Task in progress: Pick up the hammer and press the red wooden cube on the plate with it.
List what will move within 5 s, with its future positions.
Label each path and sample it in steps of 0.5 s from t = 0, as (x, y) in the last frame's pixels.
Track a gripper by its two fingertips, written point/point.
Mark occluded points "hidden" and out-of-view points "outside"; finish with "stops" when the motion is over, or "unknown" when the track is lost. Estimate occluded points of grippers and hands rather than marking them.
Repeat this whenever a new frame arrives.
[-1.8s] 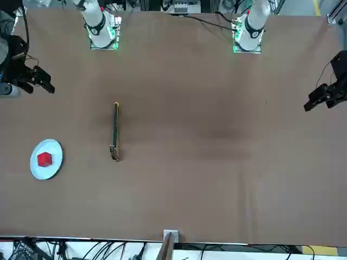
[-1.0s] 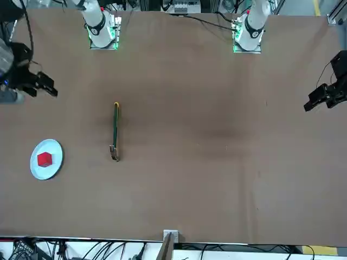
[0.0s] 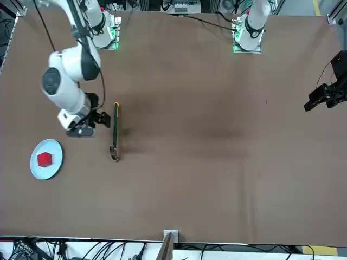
hammer with black and yellow handle: (115, 133) (115, 133) (115, 133) (115, 133) (115, 133) (114, 134) (100, 132) (75, 129) (49, 126) (40, 126) (43, 129)
left gripper: (109, 127)/(94, 127) (113, 131)/(99, 131) (117, 136)/(104, 136) (119, 139)/(108, 139) (118, 141)/(111, 140) (117, 142)/(111, 142) (102, 142)/(96, 141) (77, 139)/(71, 138) (52, 136)/(45, 134) (43, 136)/(36, 134) (46, 137)/(39, 136)

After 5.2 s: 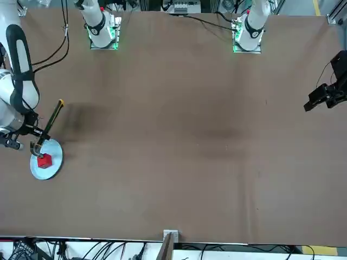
hammer with black and yellow handle: (47, 131) (38, 131) (37, 130) (43, 134) (42, 135) (41, 133) (39, 132) (47, 129) (92, 131) (114, 133) (117, 134)
left gripper: (49, 138)/(42, 137) (42, 141)/(34, 139) (41, 140)/(33, 139) (47, 144)/(39, 142) (46, 145)/(37, 144) (45, 143)/(36, 142) (43, 142)/(35, 141) (51, 140)/(43, 139) (96, 140)/(89, 140) (118, 141)/(111, 141) (121, 141)/(114, 141)

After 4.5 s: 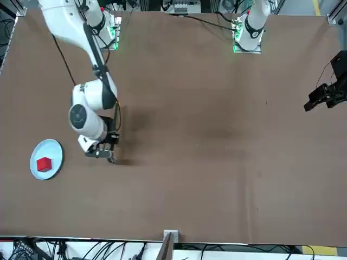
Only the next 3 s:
left gripper: (118, 141)/(111, 141) (121, 141)/(114, 141) (124, 141)/(117, 141) (123, 142)/(113, 140) (108, 135)/(94, 135) (84, 121)/(65, 122) (73, 112)/(53, 114)

